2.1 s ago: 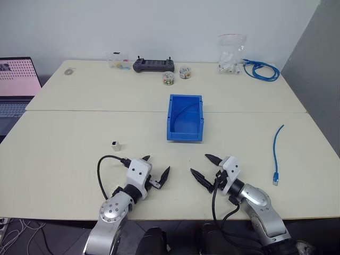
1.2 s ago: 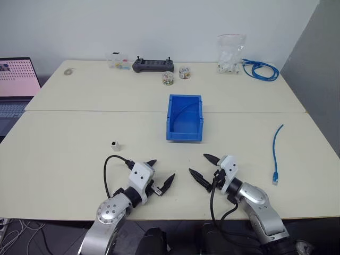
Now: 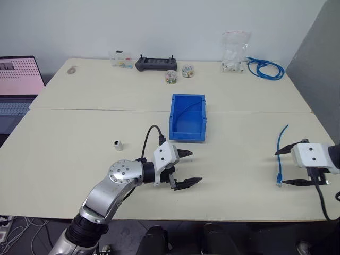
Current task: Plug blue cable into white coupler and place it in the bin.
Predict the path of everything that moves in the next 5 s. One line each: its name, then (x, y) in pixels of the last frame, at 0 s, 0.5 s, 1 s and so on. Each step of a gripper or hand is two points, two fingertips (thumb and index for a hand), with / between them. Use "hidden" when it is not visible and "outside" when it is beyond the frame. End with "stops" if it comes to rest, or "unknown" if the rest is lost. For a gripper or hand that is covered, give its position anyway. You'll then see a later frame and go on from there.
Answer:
short blue cable: (275, 155) (275, 155) (275, 155) (279, 169) (216, 173) (202, 171) (202, 171) (203, 171) (204, 172) (211, 162) (236, 128)
left gripper: (193, 153)/(203, 178) (202, 155)/(211, 181) (203, 155)/(212, 181) (182, 160)/(191, 185) (148, 169)/(158, 192) (138, 167)/(147, 189) (148, 167)/(154, 185) (160, 170)/(163, 181) (172, 172)/(173, 178) (181, 165)/(182, 169) (191, 145)/(193, 149)
right gripper: (274, 154)/(281, 182) (274, 165)/(290, 189) (271, 171)/(279, 182) (248, 174)/(248, 179) (182, 171)/(182, 176) (168, 170)/(167, 177) (178, 169)/(176, 183) (194, 169)/(190, 187) (211, 169)/(204, 191) (209, 170)/(202, 192) (206, 152)/(198, 165)

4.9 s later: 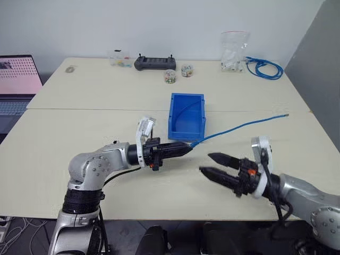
short blue cable: (235, 129) (243, 124) (247, 123) (251, 121) (248, 123) (249, 121) (243, 123) (239, 124) (239, 125) (239, 125) (242, 130)
white coupler: (116, 146) (116, 146) (116, 146) (116, 146) (116, 146) (116, 146) (116, 146) (116, 146) (116, 146) (117, 145) (147, 159)
left gripper: (191, 146)/(193, 149) (193, 144)/(195, 148) (194, 146)/(196, 149) (194, 148)/(197, 151) (184, 150)/(188, 158) (149, 173)/(159, 190) (104, 163)/(115, 182) (106, 137)/(116, 154) (109, 137)/(118, 154) (114, 143)/(120, 150) (143, 158)/(148, 165)
right gripper: (208, 155)/(199, 168) (194, 137)/(187, 146) (194, 140)/(189, 145) (193, 141)/(191, 144) (191, 144)/(189, 147) (194, 141)/(192, 144) (190, 143)/(188, 147) (187, 146)/(184, 149) (187, 149)/(184, 152) (188, 150)/(185, 154) (190, 154)/(188, 157)
human hand: outside outside outside outside outside outside outside outside (276, 235)/(267, 235) (284, 250)/(274, 249) outside

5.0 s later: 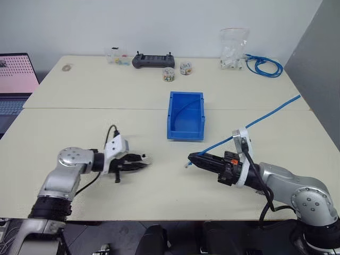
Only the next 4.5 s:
short blue cable: (242, 130) (234, 130) (209, 128) (204, 129) (198, 130) (192, 131) (189, 138) (206, 117) (235, 58) (209, 85)
white coupler: (147, 159) (169, 171) (174, 174) (174, 174) (174, 174) (174, 175) (172, 178) (175, 162) (185, 106) (178, 118)
left gripper: (143, 158)/(148, 165) (167, 168)/(169, 177) (173, 171)/(174, 180) (173, 171)/(174, 180) (173, 171)/(174, 180) (173, 172)/(173, 181) (171, 175)/(171, 184) (166, 161)/(169, 176) (152, 113)/(166, 135) (151, 106)/(166, 125)
right gripper: (190, 154)/(188, 157) (187, 160)/(185, 164) (175, 161)/(174, 166) (172, 162)/(171, 167) (171, 164)/(170, 169) (171, 166)/(170, 171) (168, 171)/(168, 176) (174, 150)/(172, 154) (188, 93)/(186, 96) (215, 85)/(203, 95)

